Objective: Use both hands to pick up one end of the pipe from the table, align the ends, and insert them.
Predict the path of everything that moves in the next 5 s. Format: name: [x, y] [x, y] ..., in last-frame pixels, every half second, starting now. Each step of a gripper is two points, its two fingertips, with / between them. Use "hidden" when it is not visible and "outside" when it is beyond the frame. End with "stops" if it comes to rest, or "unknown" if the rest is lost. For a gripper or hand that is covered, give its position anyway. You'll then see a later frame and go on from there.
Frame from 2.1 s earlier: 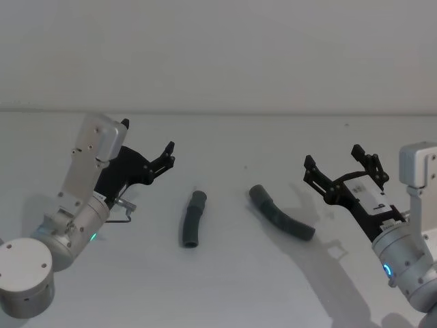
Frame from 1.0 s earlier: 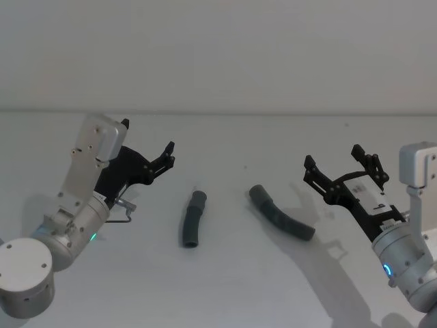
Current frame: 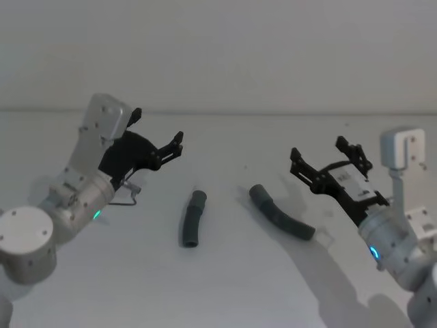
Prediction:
robot's left gripper: [140, 110]/[180, 134] [154, 104]/[192, 126] [150, 123]/[190, 139] [146, 156]/[188, 170] [163, 176]/[203, 192] [162, 190]/[202, 205] [165, 196]/[204, 211] [181, 202]/[218, 219] [177, 201]/[214, 219] [175, 201]/[212, 219] [175, 204]/[211, 223]
robot's right gripper: [294, 153]/[338, 140] [275, 144]/[315, 129] [271, 149]/[310, 137] [265, 163]/[303, 151] [255, 175]/[292, 163] [249, 181]/[285, 169] [247, 189]/[282, 176] [250, 202]/[284, 188] [248, 210]/[282, 195] [248, 215]/[282, 199] [249, 217]/[282, 199]

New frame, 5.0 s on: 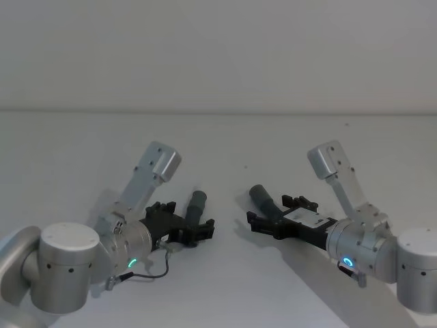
curved gray corrugated hose: [279, 215] [279, 215] [273, 219] [270, 218] [271, 219] [271, 219] [271, 219] [271, 219] [271, 219] [270, 219] [271, 214]
robot's left gripper: [175, 204]/[211, 223] [174, 206]/[209, 224] [179, 209]/[204, 222] [181, 210]/[202, 221] [182, 212]/[200, 221] [184, 213]/[198, 220] stops
robot's right gripper: [249, 217]/[282, 199] [250, 216]/[280, 201] [258, 212]/[272, 205] [262, 211]/[270, 206] [259, 212]/[271, 205] [251, 216]/[279, 201] [248, 219]/[281, 201] [247, 222]/[280, 203] [251, 218]/[275, 204] [260, 214]/[268, 208] [260, 212]/[269, 207]

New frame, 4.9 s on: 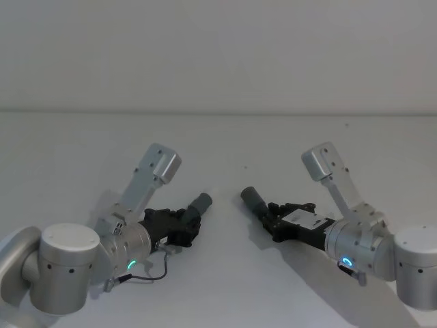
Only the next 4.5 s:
short gray hose with white connector: [190, 216] [197, 201] [205, 185] [210, 174] [212, 166] [210, 163] stops
curved gray corrugated hose: [269, 218] [281, 200] [292, 181] [304, 176] [313, 173] [319, 173] [314, 176] [308, 180] [302, 182] [298, 182]
robot's left gripper: [185, 213]/[197, 219] [190, 201]/[202, 209] [199, 181]/[209, 192] [207, 166]/[214, 180] [212, 157]/[215, 173] [214, 153]/[213, 169] [213, 154]/[210, 170] stops
robot's right gripper: [260, 213]/[268, 208] [267, 196]/[275, 190] [282, 177]/[290, 169] [294, 174]/[300, 163] [306, 178]/[309, 166] [311, 180]/[313, 167] [306, 187]/[307, 174] [300, 191]/[301, 178] [294, 189]/[295, 176] [289, 190]/[290, 177]

